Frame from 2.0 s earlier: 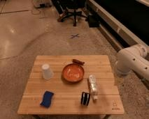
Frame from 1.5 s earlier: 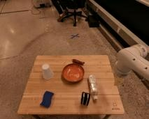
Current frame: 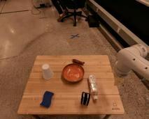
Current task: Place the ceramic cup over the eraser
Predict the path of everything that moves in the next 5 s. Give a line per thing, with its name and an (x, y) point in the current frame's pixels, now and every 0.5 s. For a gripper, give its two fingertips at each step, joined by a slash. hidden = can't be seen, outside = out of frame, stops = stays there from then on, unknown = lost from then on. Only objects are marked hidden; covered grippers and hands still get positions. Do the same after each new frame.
robot's right gripper: (115, 84)/(111, 70) (114, 84)/(111, 70) (100, 79)/(95, 67) (87, 74)/(81, 64) (75, 72)/(68, 63) (70, 72)/(61, 64) (70, 72)/(61, 64) (67, 68)/(58, 61) (61, 64)/(51, 57) (54, 63)/(44, 58) (51, 66)/(40, 63)

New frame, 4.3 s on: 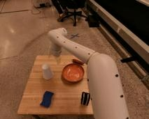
white cup: (47, 72) (47, 72) (47, 72) (47, 72) (46, 71) (50, 70) (56, 70) (67, 72) (76, 74) (82, 78) (85, 83)
robot's right gripper: (57, 64)/(47, 58) (52, 65)/(41, 60) (51, 68)/(40, 64) (49, 70)/(37, 67) (46, 69)/(42, 68) (48, 67)/(47, 67) (55, 66)/(54, 66) (66, 68)/(65, 68) (75, 71)/(74, 70) (83, 72)/(82, 72) (85, 78)/(84, 77)

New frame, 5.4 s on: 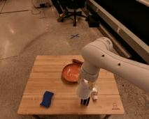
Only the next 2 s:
white cup: (84, 89) (86, 92) (85, 93) (85, 95) (85, 96)
robot's right gripper: (83, 84)/(82, 84) (85, 87)/(84, 86) (85, 88)/(84, 87) (87, 92)/(80, 87) (92, 96)/(77, 85)

